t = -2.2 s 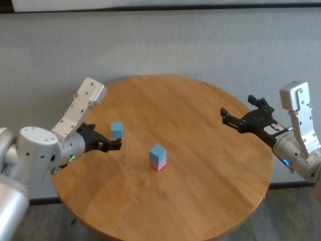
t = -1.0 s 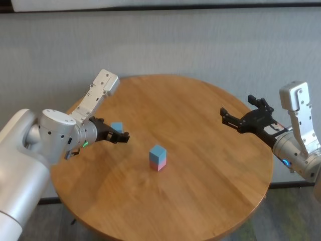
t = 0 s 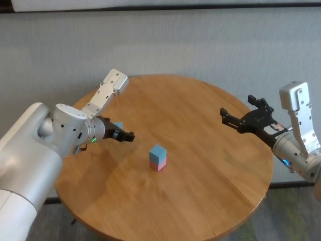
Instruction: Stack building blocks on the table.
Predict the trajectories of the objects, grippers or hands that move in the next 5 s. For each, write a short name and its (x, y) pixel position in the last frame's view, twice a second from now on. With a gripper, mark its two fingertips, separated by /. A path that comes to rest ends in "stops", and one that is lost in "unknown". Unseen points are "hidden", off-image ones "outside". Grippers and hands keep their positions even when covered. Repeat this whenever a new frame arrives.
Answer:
blue cube: (117, 130) (117, 130) (117, 130) (117, 130) (118, 130) (119, 131) (120, 132) (117, 132) (123, 128) (129, 124) (133, 122)
robot's left gripper: (105, 122)/(128, 135) (105, 123)/(127, 135) (106, 123)/(128, 135) (107, 124)/(129, 136) (109, 124)/(130, 136) (112, 126)/(128, 135) (112, 127)/(123, 133) (111, 126)/(120, 133) (118, 122)/(126, 129) (123, 116)/(132, 124) (127, 115)/(137, 122)

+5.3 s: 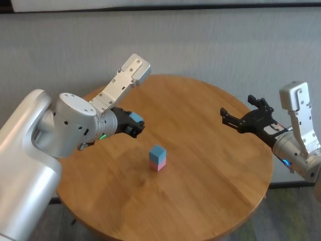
blue cube: (134, 122) (141, 126) (153, 130) (156, 134) (164, 143) (169, 149) (166, 146) (162, 139) (160, 138) (159, 139) (158, 140)
robot's left gripper: (128, 116)/(138, 123) (137, 121)/(147, 128) (146, 124)/(156, 132) (151, 126)/(160, 135) (159, 133)/(168, 142) (163, 142)/(172, 151) (160, 138)/(169, 146) (156, 131)/(165, 139) (154, 131)/(164, 139) (152, 132)/(162, 140) (151, 135)/(161, 143)

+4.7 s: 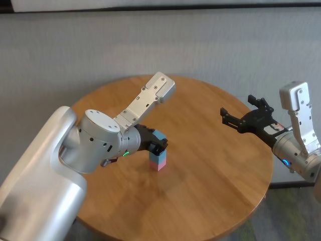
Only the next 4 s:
robot's left gripper: (152, 133)/(162, 141) (151, 136)/(161, 143) (151, 136)/(160, 144) (150, 136)/(161, 144) (148, 131)/(164, 144) (140, 115)/(162, 132) (115, 103)/(138, 122) (91, 101)/(114, 120) (89, 101)/(112, 120)

